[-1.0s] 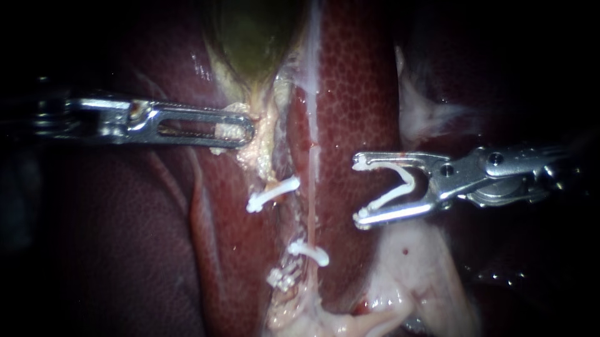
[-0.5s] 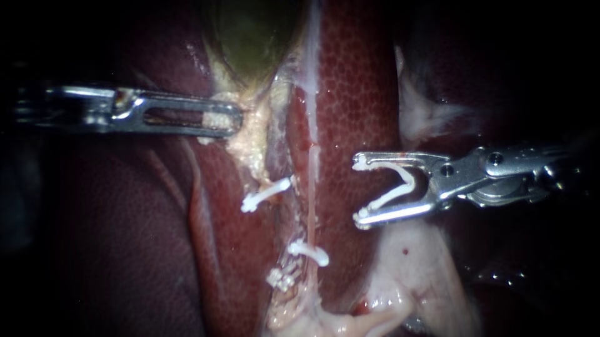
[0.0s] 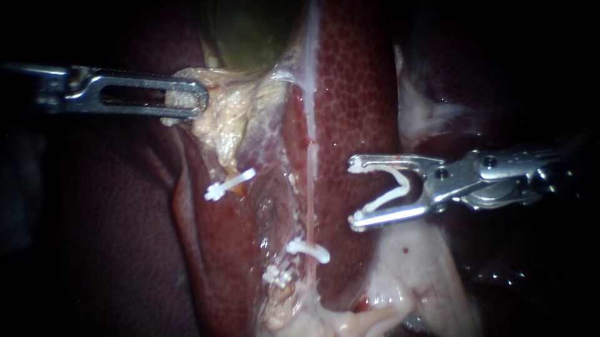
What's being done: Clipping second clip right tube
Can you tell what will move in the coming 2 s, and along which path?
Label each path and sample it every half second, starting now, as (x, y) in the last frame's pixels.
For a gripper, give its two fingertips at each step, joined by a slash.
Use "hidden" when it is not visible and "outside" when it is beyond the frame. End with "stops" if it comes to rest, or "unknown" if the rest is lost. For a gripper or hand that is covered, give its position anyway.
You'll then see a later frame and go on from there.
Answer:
white surgical clip: (382, 191) (351, 220) (327, 240) (310, 247) (303, 248)
right gripper: (349, 161)/(351, 227) (325, 196)/(321, 254) (303, 218)/(305, 268) (284, 232)/(285, 268) (276, 242)/(277, 256)

